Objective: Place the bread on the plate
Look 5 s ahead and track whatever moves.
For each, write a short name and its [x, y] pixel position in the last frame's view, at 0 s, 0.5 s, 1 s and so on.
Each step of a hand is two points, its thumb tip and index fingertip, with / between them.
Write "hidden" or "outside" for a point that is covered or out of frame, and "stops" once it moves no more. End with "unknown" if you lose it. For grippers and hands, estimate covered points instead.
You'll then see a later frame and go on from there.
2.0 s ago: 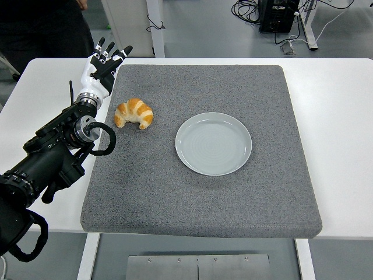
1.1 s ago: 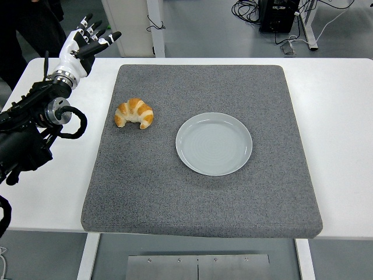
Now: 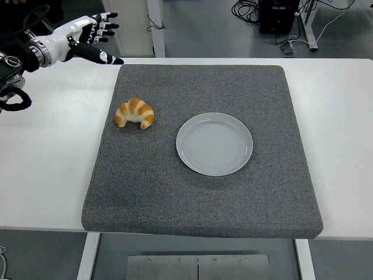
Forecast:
croissant: [134, 113] [134, 113] [134, 113] [134, 113] [134, 113] [134, 113] [134, 113] [136, 108] [138, 98] [136, 51] [139, 16]
white and black robot hand: [124, 62]/[119, 26] [127, 102]/[138, 55] [122, 115]/[139, 70] [126, 123]/[143, 78] [131, 127]/[151, 85] [135, 127]/[154, 86] [138, 127]/[154, 94] [137, 120]/[153, 96] [140, 110]/[154, 92] [138, 64]/[152, 44] [142, 30]/[156, 7]
human hand: [24, 2]/[16, 4] [17, 5]/[14, 8] [13, 8]/[8, 13] [14, 8]/[11, 14] [18, 9]/[14, 14] [22, 10]/[17, 16] [22, 8]/[17, 15] [24, 8]/[19, 15] [24, 8]/[20, 15] [23, 7]/[19, 13] outside

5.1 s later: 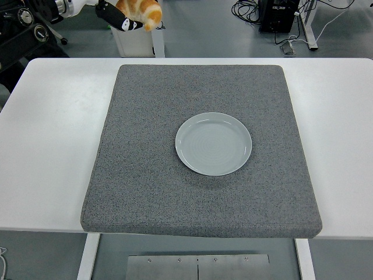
croissant: [140, 11] [180, 26] [221, 53] [235, 89] [223, 114] [216, 128] [212, 137] [211, 142] stops
white and black robot hand: [143, 25]/[157, 1] [182, 40]/[199, 17] [220, 67]/[241, 46] [233, 101]/[254, 84] [220, 125]/[241, 110] [213, 137]/[234, 124] [209, 146]/[229, 133] [209, 151]/[230, 137] [208, 154]/[237, 130] [200, 145]/[235, 102] [201, 103]/[223, 44]
human hand: outside outside [25, 9]/[19, 15] [30, 7]/[25, 14] [31, 6]/[26, 13] [28, 6]/[23, 12] [26, 6]/[21, 11] [30, 3]/[26, 8] [28, 2]/[24, 7] [27, 2]/[23, 7] [32, 3]/[28, 8]

